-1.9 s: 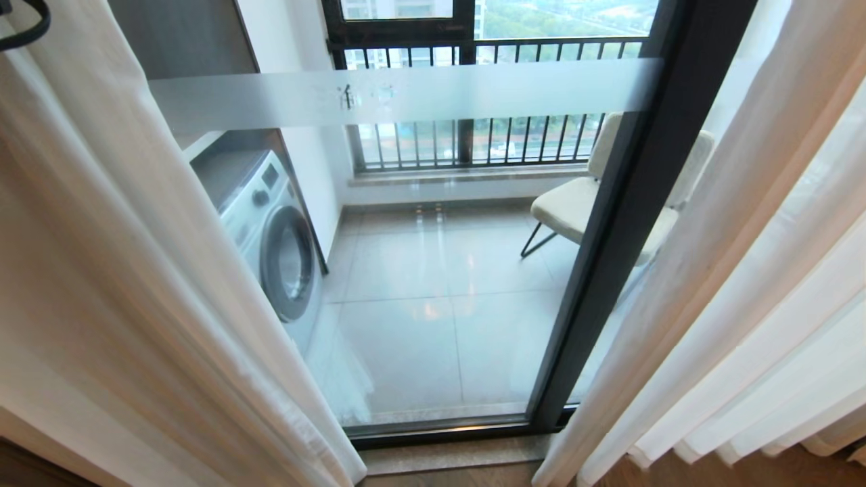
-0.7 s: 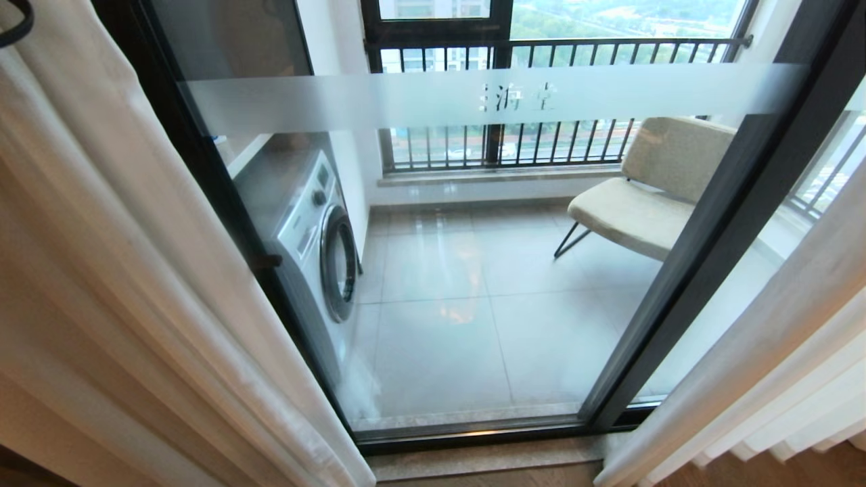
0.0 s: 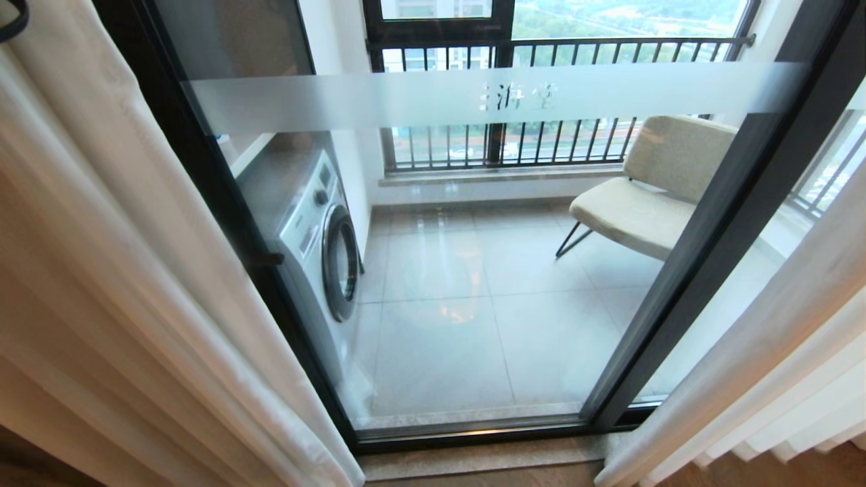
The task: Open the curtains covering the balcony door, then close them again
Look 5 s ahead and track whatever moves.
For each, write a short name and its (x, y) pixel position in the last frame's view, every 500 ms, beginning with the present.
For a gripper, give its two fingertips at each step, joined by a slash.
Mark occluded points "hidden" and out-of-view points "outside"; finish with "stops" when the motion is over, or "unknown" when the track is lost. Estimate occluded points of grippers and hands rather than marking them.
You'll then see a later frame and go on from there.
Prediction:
white sheer curtain: (124, 287) (120, 299) (116, 311) (109, 336) (103, 341) (98, 350) (92, 369) (88, 388) (82, 402) (78, 411) (76, 421)

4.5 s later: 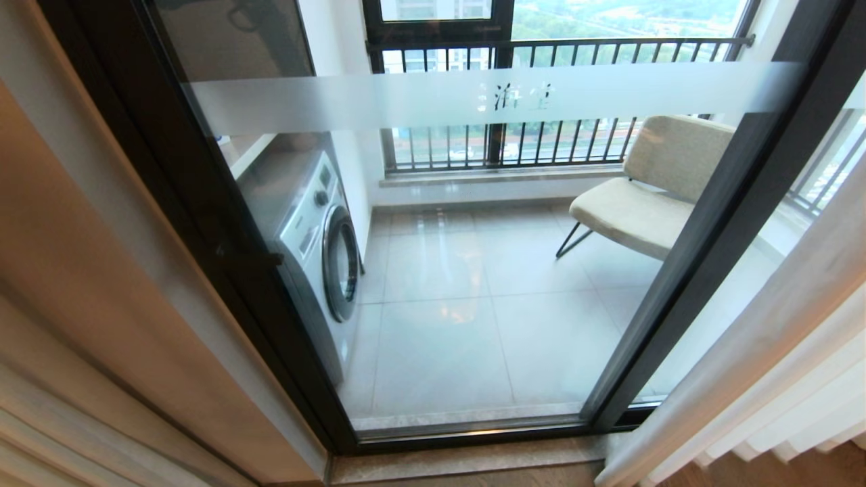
white sheer curtain: (78, 410) (77, 420) (69, 434) (65, 430) (72, 410) (78, 397) (74, 403) (75, 405) (78, 403) stops

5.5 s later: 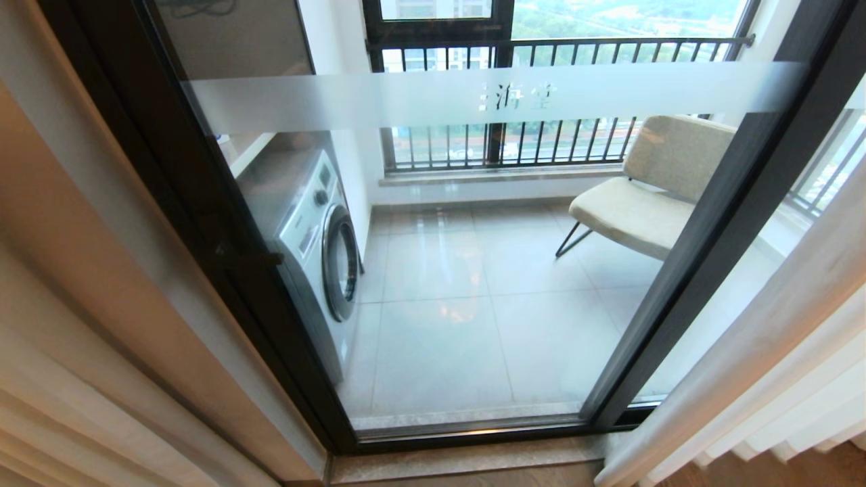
left gripper: outside outside outside outside outside outside (52, 374)/(47, 366) (53, 448)/(47, 441) outside outside outside

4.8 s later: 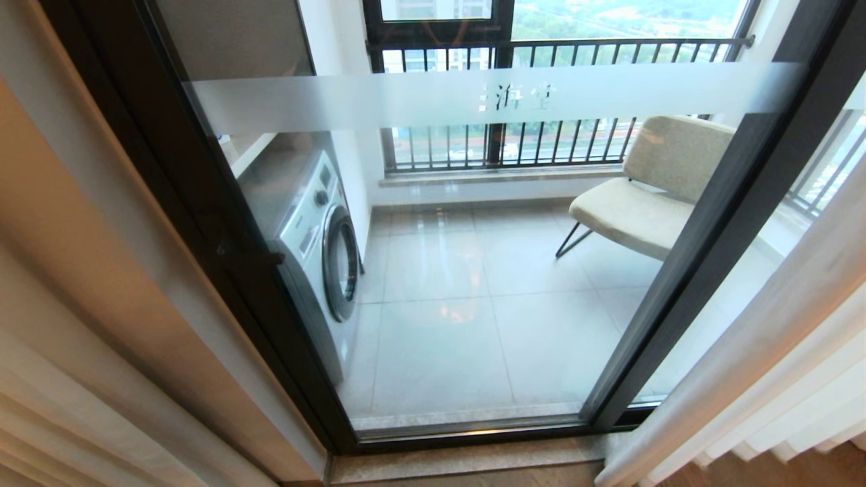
white sheer curtain: (83, 398) (83, 398) (83, 398) (83, 398) (83, 398) (83, 398) (83, 398) (83, 396) (81, 400) (74, 414) (66, 427)
white sheer curtain: (778, 365) (778, 365) (778, 365) (778, 365) (778, 365) (778, 365) (778, 365) (779, 367) (774, 354) (760, 319) (747, 283)

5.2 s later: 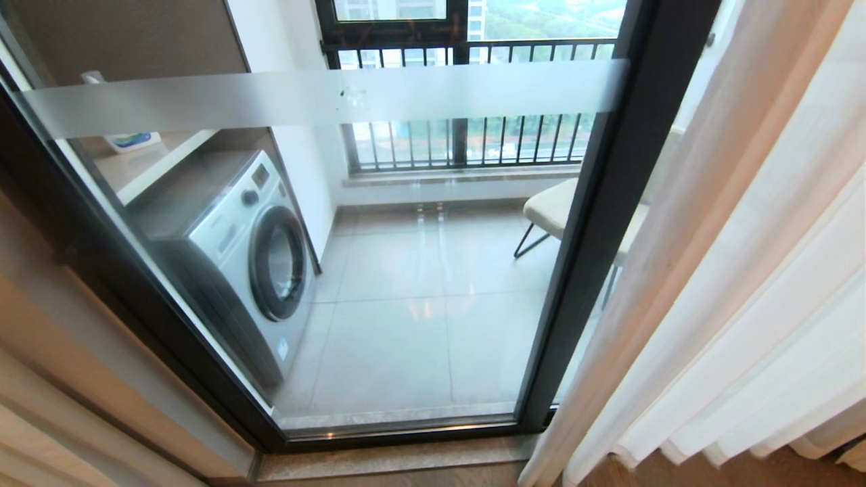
right gripper: outside outside outside outside outside outside outside outside (859, 227)/(865, 225) (811, 155)/(858, 147) (760, 75)/(821, 71)

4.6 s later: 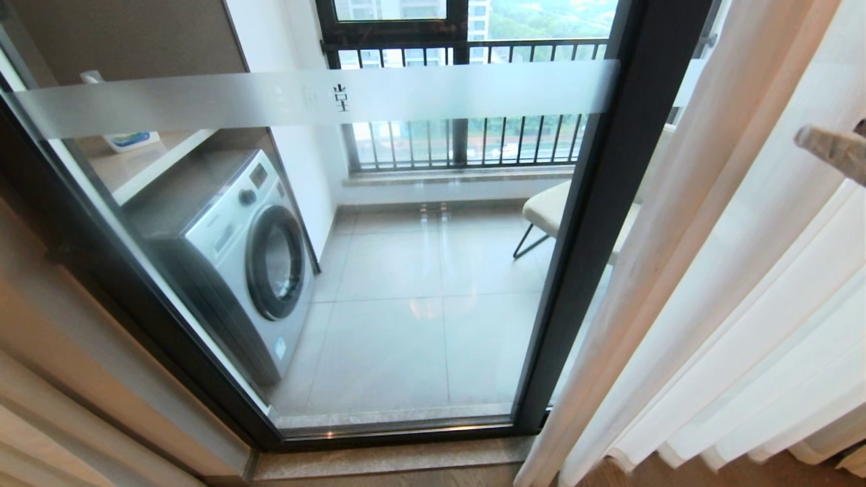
white sheer curtain: (737, 266) (737, 266) (735, 266) (733, 265) (731, 265) (731, 265) (740, 268) (751, 273) (760, 277) stops
right gripper: (798, 135)/(857, 126) (750, 60)/(813, 57) (722, 27)/(779, 26) (700, 4)/(748, 4) outside outside outside outside outside outside outside

